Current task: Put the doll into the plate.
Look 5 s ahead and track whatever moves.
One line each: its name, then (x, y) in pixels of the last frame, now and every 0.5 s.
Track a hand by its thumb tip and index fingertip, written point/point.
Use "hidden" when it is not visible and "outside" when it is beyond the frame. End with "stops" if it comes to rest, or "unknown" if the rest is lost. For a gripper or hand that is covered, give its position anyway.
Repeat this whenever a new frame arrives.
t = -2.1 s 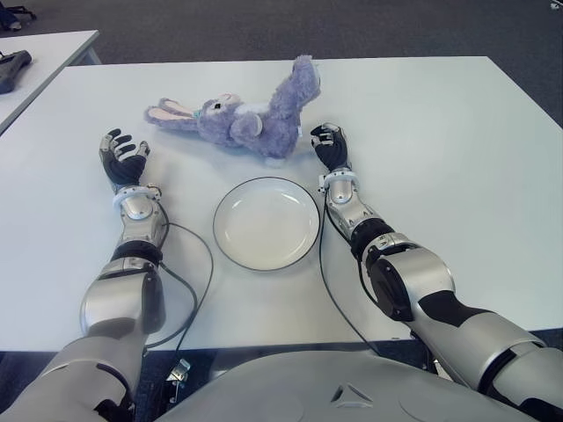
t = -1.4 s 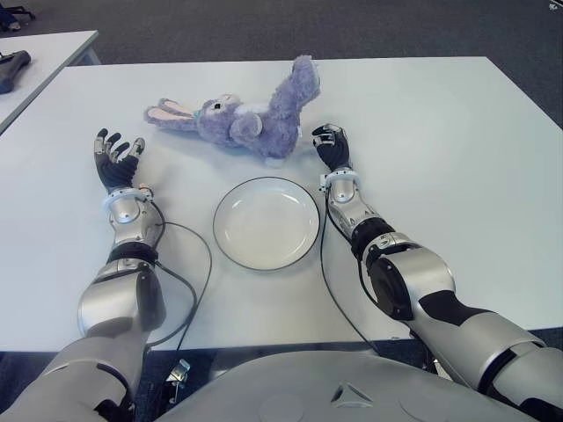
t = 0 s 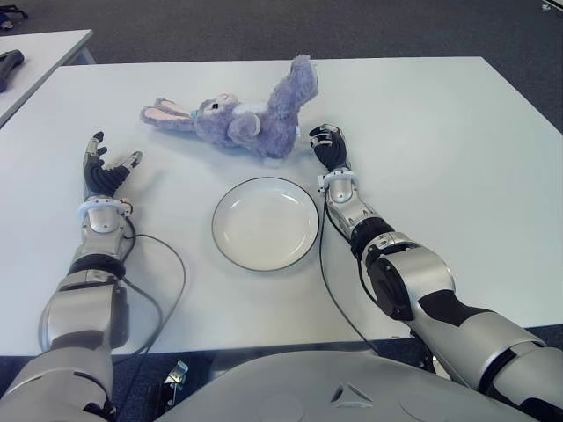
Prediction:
left robot hand: (139, 154)/(101, 134) (141, 160)/(111, 137) (142, 166)/(121, 141) (144, 171)/(129, 143) (148, 167)/(133, 135) (131, 143)/(113, 109) (117, 119)/(92, 79) (106, 91)/(77, 39) (114, 81)/(87, 25) (139, 85)/(118, 30) (167, 86)/(153, 34)

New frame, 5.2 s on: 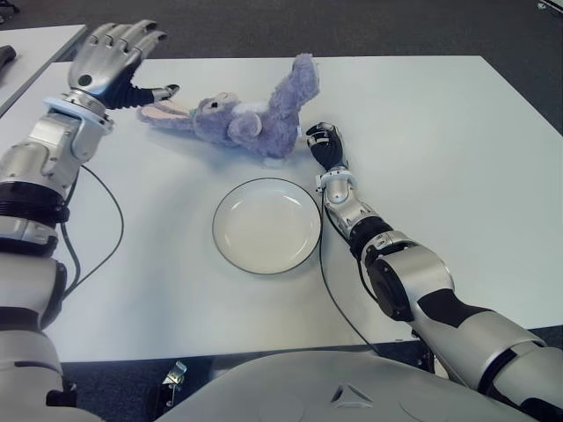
left robot hand: (179, 87)/(166, 35) (199, 99)/(188, 51) (211, 103)/(200, 59) (216, 105)/(205, 64) (213, 110)/(201, 72) (221, 117)/(210, 80) (227, 120)/(217, 86) (234, 123)/(226, 90) (240, 125)/(234, 92) (246, 131)/(238, 100) (246, 134)/(237, 103)

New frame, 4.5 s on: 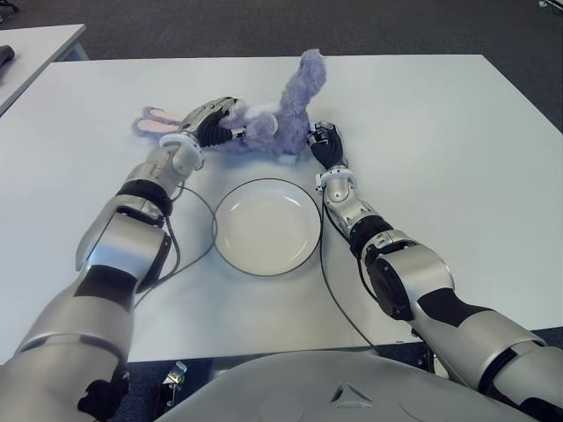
purple plush rabbit doll: (252, 120) (250, 120) (249, 120) (249, 120) (248, 120) (247, 119) (246, 117) (244, 114) (242, 112) (230, 111) (216, 105)
left robot hand: (246, 131)/(238, 100) (246, 134)/(237, 103) (245, 136)/(235, 105) (244, 138)/(234, 108) (239, 135)/(232, 109) (236, 132)/(230, 109) (233, 130)/(228, 108) (231, 129)/(225, 107) (229, 127)/(222, 106) (218, 124)/(211, 102) (206, 114)/(199, 92)

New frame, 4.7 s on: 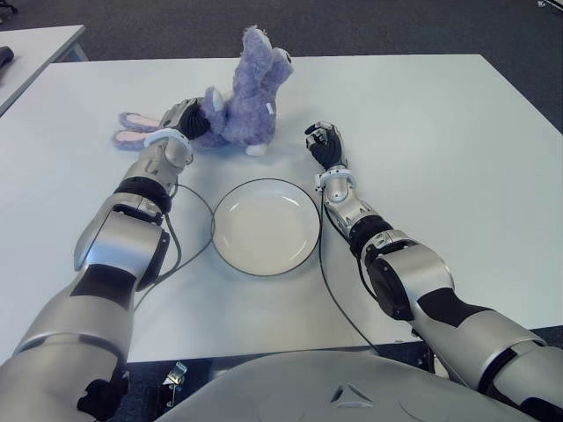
purple plush rabbit doll: (223, 110) (211, 102) (198, 94) (199, 78) (208, 67) (223, 69) (237, 78) (239, 115) (232, 141) stops
left robot hand: (212, 122)/(204, 100) (202, 108)/(196, 86) (192, 93)/(188, 71) (193, 70)/(193, 47) (201, 54)/(205, 30) (215, 50)/(221, 30) (229, 53)/(238, 36) (240, 75)/(252, 68) (244, 86)/(259, 82) (245, 110)/(256, 109) (244, 116)/(255, 117)

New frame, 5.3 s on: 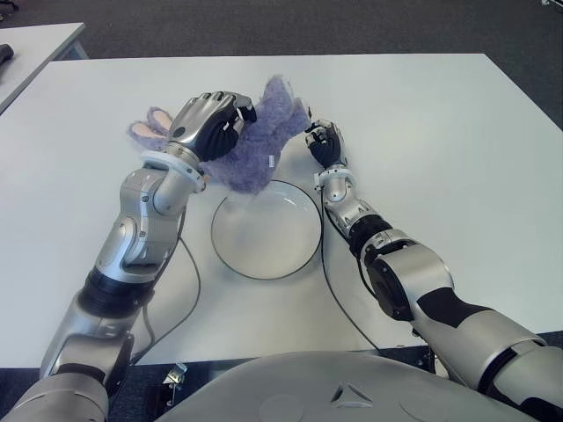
left robot hand: (243, 118)/(254, 120) (249, 128)/(255, 108) (256, 138)/(255, 97) (260, 146)/(256, 91) (262, 149)/(257, 93) (267, 139)/(260, 86) (279, 116)/(269, 65) (292, 92)/(278, 43) (293, 79)/(278, 37) (294, 84)/(275, 50) (295, 90)/(273, 63)

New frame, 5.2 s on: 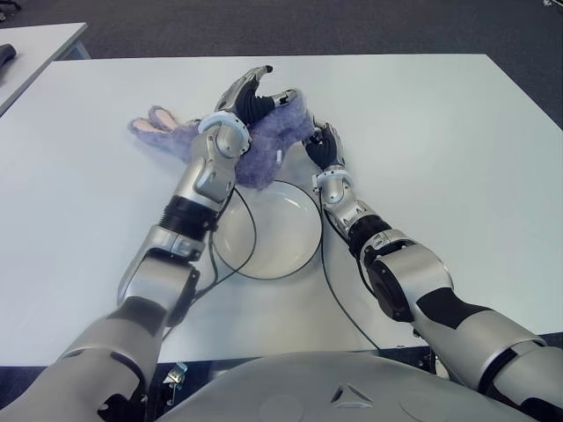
purple plush rabbit doll: (239, 141) (238, 147) (236, 153) (239, 162) (239, 162) (238, 162) (238, 162) (238, 162) (234, 158) (225, 155) (223, 155)
white plate with dark rim: (267, 229) (267, 235) (268, 240) (273, 259) stops
left robot hand: (296, 92)/(272, 69) (294, 106)/(273, 89) (292, 120)/(274, 110) (298, 127)/(281, 115) (304, 133)/(284, 114) (305, 139)/(282, 116) (302, 140)/(278, 118) (290, 150)/(277, 117) (278, 143)/(273, 111) (270, 135)/(267, 105) (268, 133)/(266, 104)

